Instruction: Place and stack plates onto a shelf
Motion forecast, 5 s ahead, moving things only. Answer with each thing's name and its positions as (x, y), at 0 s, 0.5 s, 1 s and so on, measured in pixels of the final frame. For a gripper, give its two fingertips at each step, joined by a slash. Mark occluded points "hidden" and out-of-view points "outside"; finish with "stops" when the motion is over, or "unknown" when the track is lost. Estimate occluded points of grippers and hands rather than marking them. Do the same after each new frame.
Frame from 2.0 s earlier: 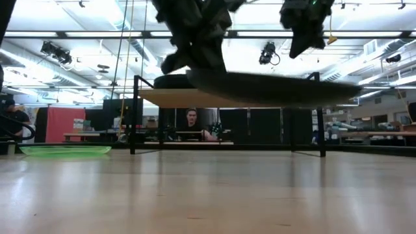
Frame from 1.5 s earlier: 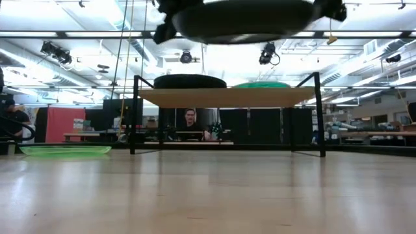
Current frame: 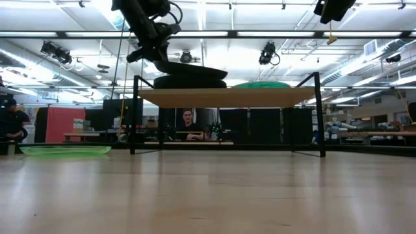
robot's right gripper: (326, 21)/(325, 24) (326, 19)/(325, 22) (326, 19)/(325, 22) (326, 19)/(325, 22) (336, 12)/(333, 18) outside/(348, 14) outside/(399, 32) outside outside outside outside

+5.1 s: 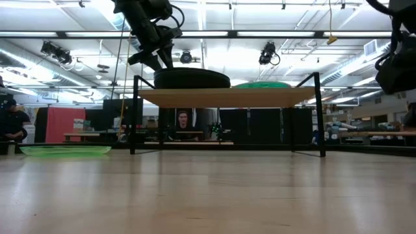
pale green plate: hidden hidden hidden (387, 116) (316, 75) (256, 57) (240, 57) (224, 57) (213, 57) (212, 57) (208, 53)
robot's left gripper: (165, 76)/(173, 72) (165, 76)/(173, 72) (165, 76)/(172, 72) (152, 56)/(159, 50) (138, 41)/(145, 35) (166, 12)/(174, 1) (193, 17)/(203, 4) (185, 35)/(195, 27) (185, 36)/(189, 33) stops
robot's right gripper: outside outside outside outside (326, 110)/(327, 112) (287, 84)/(287, 85) (266, 81)/(267, 82) (257, 85)/(257, 86) (256, 85)/(256, 86) (254, 81)/(256, 85) (249, 73)/(255, 85)

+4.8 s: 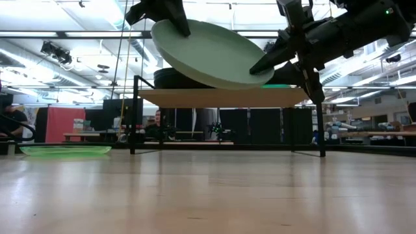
pale green plate: (212, 55) (202, 52) (197, 34) (194, 6) (193, 20) (191, 45) (190, 69) stops
robot's left gripper: (186, 35)/(188, 33) (181, 38)/(183, 37) (168, 41)/(169, 39) (175, 6)/(176, 5) (178, 10)/(179, 9) (165, 47)/(166, 46) (170, 69)/(171, 68) (172, 68)/(174, 67) (169, 70)/(176, 66) (169, 70)/(176, 65) (146, 67)/(153, 63)
robot's right gripper: (250, 75)/(255, 84) (255, 67)/(256, 82) (278, 76)/(275, 93) (282, 83)/(278, 99) stops

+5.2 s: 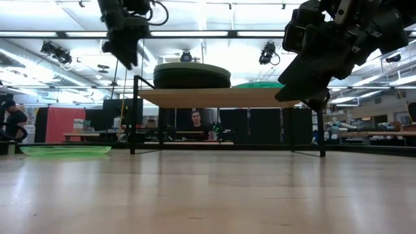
translucent green plate: (66, 151) (66, 151) (66, 151) (66, 151) (66, 151) (66, 151) (68, 146) (71, 138) (70, 139) (70, 143) (71, 146)
robot's left gripper: (132, 69)/(137, 66) (107, 90)/(110, 87) (83, 122)/(85, 122) (77, 131)/(79, 133) (72, 130)/(77, 133) (70, 136)/(74, 138) (61, 146)/(64, 149) (57, 151)/(60, 153) (58, 152)/(59, 153) (59, 153)/(59, 153) (62, 143)/(63, 143)

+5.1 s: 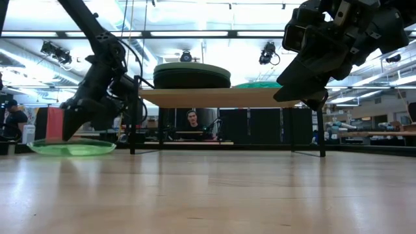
translucent green plate: (72, 147) (81, 133) (90, 119) (97, 112) (99, 113) (80, 119) (52, 107) (23, 90) (79, 44) (127, 41) (155, 57)
robot's left gripper: (63, 140)/(64, 140) (75, 121)/(75, 121) (80, 97)/(81, 98) (87, 90)/(88, 90) (89, 89)/(89, 89) (80, 93)/(80, 93) (36, 87)/(36, 87) outside (54, 49)/(54, 49) (89, 51)/(89, 51) (115, 61)/(115, 61)
robot's right gripper: (278, 84)/(275, 99) (278, 84)/(275, 99) (278, 84)/(275, 99) (279, 84)/(275, 99) (278, 83)/(275, 98) (278, 83)/(275, 98) (275, 84)/(272, 99) (267, 70)/(264, 86) (244, 46)/(245, 62) (235, 28)/(237, 47) (236, 29)/(237, 48)

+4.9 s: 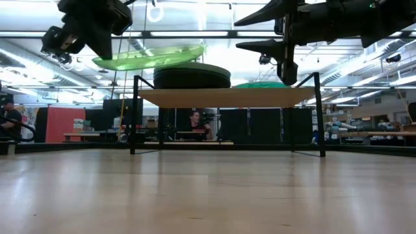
translucent green plate: (149, 57) (172, 57) (195, 54) (203, 54) (203, 53) (202, 48) (202, 43) (210, 30) (234, 21) (253, 37) (260, 65)
robot's left gripper: (108, 60)/(108, 60) (130, 61)/(130, 61) (149, 60)/(149, 60) (158, 59)/(158, 59) (158, 59)/(159, 57) (152, 58)/(161, 47) (148, 41)/(155, 26) (119, 32)/(121, 17) (129, 46)/(129, 33) (129, 57)/(128, 44) (129, 57)/(129, 44)
robot's right gripper: (236, 27)/(237, 47) (235, 33)/(237, 50) (235, 34)/(237, 51) (236, 44)/(238, 56) (237, 48)/(238, 52) (237, 50)/(237, 51) (237, 50)/(237, 50) (237, 42)/(237, 43) (256, 31)/(256, 31) (285, 43)/(285, 43) (288, 69)/(288, 70)

